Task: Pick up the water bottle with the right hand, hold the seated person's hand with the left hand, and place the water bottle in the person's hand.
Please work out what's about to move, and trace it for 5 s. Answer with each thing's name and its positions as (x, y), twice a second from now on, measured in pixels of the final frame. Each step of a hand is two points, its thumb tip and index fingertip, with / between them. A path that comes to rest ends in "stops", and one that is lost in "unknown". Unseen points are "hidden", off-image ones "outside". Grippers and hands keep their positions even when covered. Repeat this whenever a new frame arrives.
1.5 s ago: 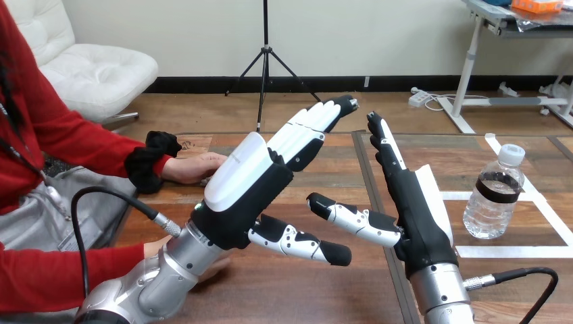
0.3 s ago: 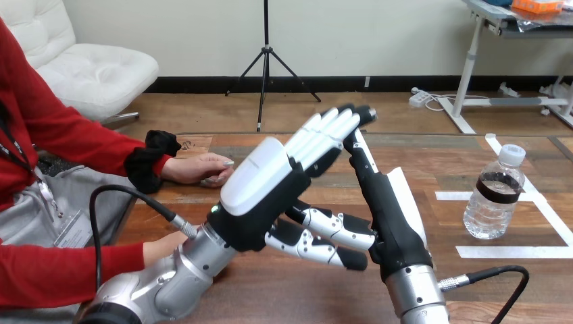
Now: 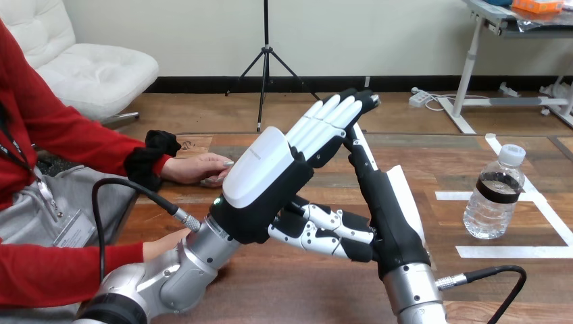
left robot hand: (371, 252)/(377, 98) (370, 250)/(377, 96) (370, 249)/(376, 93) (370, 247)/(376, 90) (371, 245)/(376, 89) (371, 246)/(377, 90) (372, 246)/(376, 89) (374, 247)/(379, 89) (378, 248)/(385, 86) (381, 252)/(388, 88) (383, 255)/(389, 92)
right robot hand: (286, 201)/(351, 116) (286, 199)/(352, 113) (285, 197)/(352, 109) (285, 194)/(353, 106) (286, 192)/(355, 104) (287, 192)/(356, 102) (287, 192)/(357, 104) (288, 192)/(358, 103) (292, 190)/(361, 102) (293, 193)/(365, 104) (294, 196)/(365, 109)

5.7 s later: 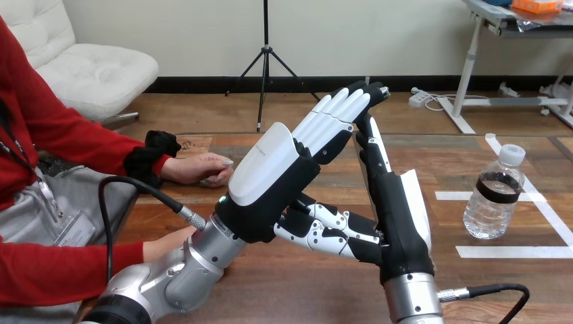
left robot hand: (382, 255)/(388, 91) (380, 253)/(385, 91) (376, 254)/(383, 93) (373, 256)/(381, 97) (366, 256)/(374, 102) (355, 250)/(362, 103) (341, 240)/(343, 96) (331, 239)/(328, 98) (326, 253)/(326, 116) (322, 267)/(324, 135) (321, 274)/(325, 156)
right robot hand: (295, 197)/(366, 110) (292, 197)/(364, 111) (289, 197)/(361, 113) (286, 199)/(359, 115) (281, 203)/(356, 118) (289, 205)/(364, 118) (326, 208)/(399, 123) (362, 215)/(435, 135) (373, 223)/(442, 144) (385, 231)/(449, 152) (398, 233)/(466, 157)

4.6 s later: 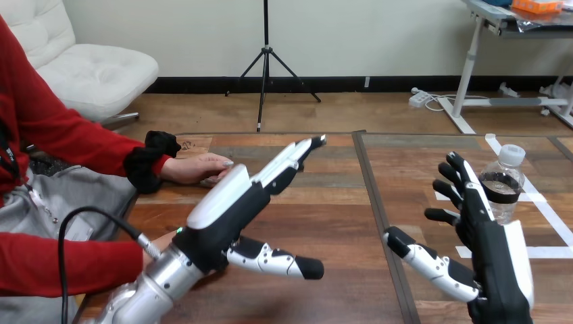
left robot hand: (321, 269)/(324, 139) (321, 275)/(325, 160) (318, 276)/(323, 173) (315, 277)/(321, 186) (312, 275)/(319, 189) (310, 272)/(316, 186) (306, 274)/(313, 185) (300, 278)/(309, 185) (295, 276)/(304, 182) (290, 272)/(299, 178) (285, 269)/(295, 174)
right robot hand: (387, 233)/(450, 154) (401, 234)/(470, 158) (428, 233)/(503, 161) (454, 233)/(536, 163) (475, 234)/(563, 167) (494, 239)/(572, 172) (504, 238)/(572, 176) (509, 234)/(572, 179) (504, 228)/(572, 182) (496, 222)/(570, 185) (488, 215)/(569, 188)
human hand (scrunchie on wrist) on the right: (233, 163)/(227, 173) (233, 163)/(227, 173) (232, 163)/(227, 173) (232, 162)/(227, 173) (231, 161)/(227, 172) (231, 161)/(227, 172) (211, 174)/(205, 187) (177, 195)/(169, 213) (169, 201)/(159, 219) (167, 203)/(155, 221) (165, 205)/(151, 222)
human hand (with ring) on the left: (210, 226)/(219, 239) (208, 224)/(217, 238) (206, 223)/(215, 237) (205, 222)/(213, 236) (203, 221)/(211, 235) (201, 222)/(210, 236) (199, 223)/(209, 237) (197, 224)/(208, 238) (197, 224)/(209, 237) stops

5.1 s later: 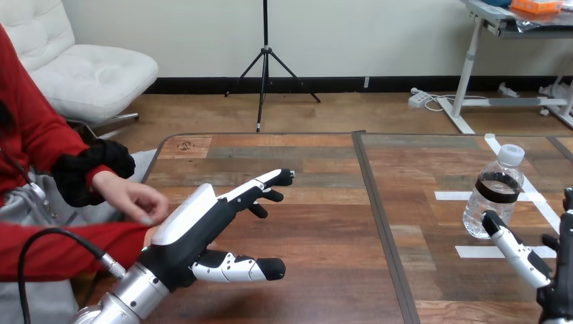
left robot hand: (284, 268)/(294, 174) (284, 269)/(293, 173) (284, 269)/(292, 172) (285, 272)/(293, 173) (284, 273)/(293, 174) (282, 273)/(291, 174) (280, 273)/(290, 174) (278, 275)/(288, 175) (277, 279)/(287, 176) (274, 281)/(286, 176) (270, 284)/(284, 176)
right robot hand: (486, 214)/(569, 189) (479, 215)/(560, 190) (471, 216)/(552, 191) (465, 218)/(546, 194) (463, 215)/(542, 192) (459, 210)/(537, 188) (456, 204)/(533, 182) (457, 196)/(533, 176) (459, 190)/(535, 172) (459, 188)/(534, 169) (459, 186)/(532, 167)
human hand (scrunchie on wrist) on the right: (165, 206)/(150, 222) (158, 208)/(142, 221) (152, 210)/(134, 220) (171, 188)/(162, 203) (212, 157)/(208, 171) (235, 158)/(230, 170) (237, 161)/(231, 172) stops
human hand (with ring) on the left: (199, 222)/(213, 235) (203, 219)/(220, 231) (208, 217)/(227, 228) (201, 215)/(218, 232) (201, 231)/(213, 246) (209, 232)/(218, 244) (212, 230)/(220, 242) (214, 229)/(220, 240) (216, 228)/(220, 239) (219, 227)/(219, 238) (221, 226)/(218, 238)

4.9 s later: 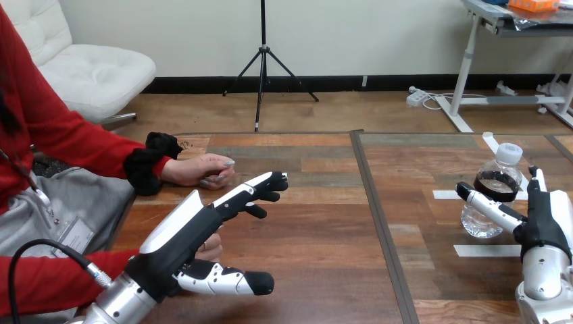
clear water bottle with black label: (493, 194) (493, 194) (493, 194) (493, 194) (488, 195) (482, 196) (479, 197) (478, 197) (478, 198) (479, 198) (474, 197)
left robot hand: (272, 284)/(286, 176) (261, 286)/(276, 177) (256, 288)/(272, 177) (255, 290)/(273, 177) (254, 290)/(274, 177) (253, 288)/(274, 174) (253, 287)/(276, 172) (251, 289)/(276, 174) (249, 287)/(275, 176) (251, 287)/(276, 177) (257, 292)/(285, 179)
right robot hand: (459, 186)/(533, 167) (457, 185)/(530, 165) (453, 186)/(527, 163) (451, 190)/(524, 161) (453, 196)/(515, 171) (453, 202)/(507, 179) (451, 204)/(503, 182) (451, 205)/(502, 183) (452, 205)/(503, 183) (451, 205)/(503, 183) (448, 204)/(498, 181)

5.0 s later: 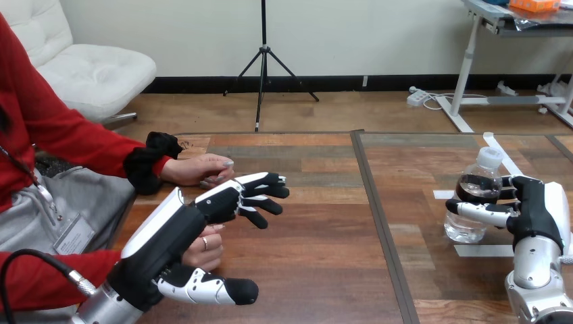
clear water bottle with black label: (474, 197) (470, 197) (464, 196) (460, 196) (457, 195) (454, 194) (456, 194) (457, 195) (458, 195) (457, 195) (454, 194)
left robot hand: (257, 292)/(285, 179) (261, 293)/(289, 182) (259, 292)/(288, 181) (259, 291)/(288, 180) (260, 289)/(289, 178) (260, 288)/(289, 177) (259, 288)/(288, 177) (254, 285)/(282, 173) (253, 285)/(281, 171) (252, 285)/(279, 172) (250, 284)/(274, 172)
right robot hand: (448, 204)/(498, 181) (443, 197)/(492, 173) (439, 193)/(487, 170) (435, 190)/(482, 167) (433, 187)/(478, 163) (431, 183)/(476, 159) (428, 178)/(480, 153) (423, 175)/(483, 152) (421, 174)/(485, 154) (418, 176)/(485, 156) (413, 181)/(483, 160)

